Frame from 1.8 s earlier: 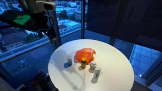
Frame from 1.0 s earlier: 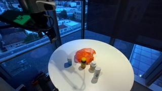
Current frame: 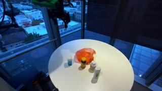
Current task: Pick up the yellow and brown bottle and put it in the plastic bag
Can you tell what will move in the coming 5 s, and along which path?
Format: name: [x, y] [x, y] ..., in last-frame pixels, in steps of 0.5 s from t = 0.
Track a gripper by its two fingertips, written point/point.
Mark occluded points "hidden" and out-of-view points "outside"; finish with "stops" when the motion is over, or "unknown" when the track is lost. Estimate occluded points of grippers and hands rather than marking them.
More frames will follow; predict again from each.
gripper: [66, 29]/[56, 26] [72, 35]/[63, 31] [77, 42]/[70, 37] [78, 42]/[71, 38] [80, 46]/[73, 41] [83, 53]/[77, 48] [84, 60]/[79, 54] [85, 63]/[80, 57] [86, 63]/[81, 58] [86, 63]/[82, 58] [85, 61]/[83, 58]

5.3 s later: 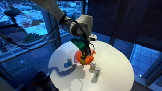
brown bottle with yellow cap: [83, 59] [85, 51] [88, 47] [88, 50] [87, 53] [87, 56] [88, 56] stops
gripper: [85, 58]/[83, 55] [88, 49]/[85, 47] [90, 45]/[87, 43] [90, 48]/[87, 46] [89, 52]/[87, 50] [90, 54]/[87, 52] [91, 55]/[88, 53] [91, 53]/[86, 49] [88, 48]/[82, 43] [88, 41]/[81, 38] [87, 36]/[80, 33]

